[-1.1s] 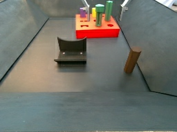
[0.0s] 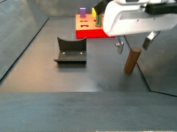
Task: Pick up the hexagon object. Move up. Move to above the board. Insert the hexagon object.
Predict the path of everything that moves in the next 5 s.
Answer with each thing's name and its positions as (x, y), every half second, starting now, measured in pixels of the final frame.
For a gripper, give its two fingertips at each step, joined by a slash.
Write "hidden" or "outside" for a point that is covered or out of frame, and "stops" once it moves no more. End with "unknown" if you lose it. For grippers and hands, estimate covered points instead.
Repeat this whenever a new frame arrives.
brown hexagonal peg: (132, 60) (133, 60) (135, 59) (135, 59) (137, 57) (140, 50) (144, 38) (151, 23) (156, 8) hidden hidden
gripper: (120, 52)/(143, 49) (121, 59)/(142, 55) (132, 61)/(141, 59) (133, 61)/(142, 58) (135, 59)/(144, 57) (137, 50)/(147, 48) (142, 38)/(152, 36) (149, 22)/(159, 20) (157, 1)/outside outside outside

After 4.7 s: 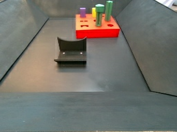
brown hexagonal peg: hidden hidden hidden hidden hidden hidden (112, 9) (111, 14) (112, 16) stops
gripper: outside outside outside outside outside outside (107, 9)/(115, 9) (108, 14)/(115, 14) (108, 15)/(115, 15) (109, 14)/(116, 14) (106, 17)/(113, 17)

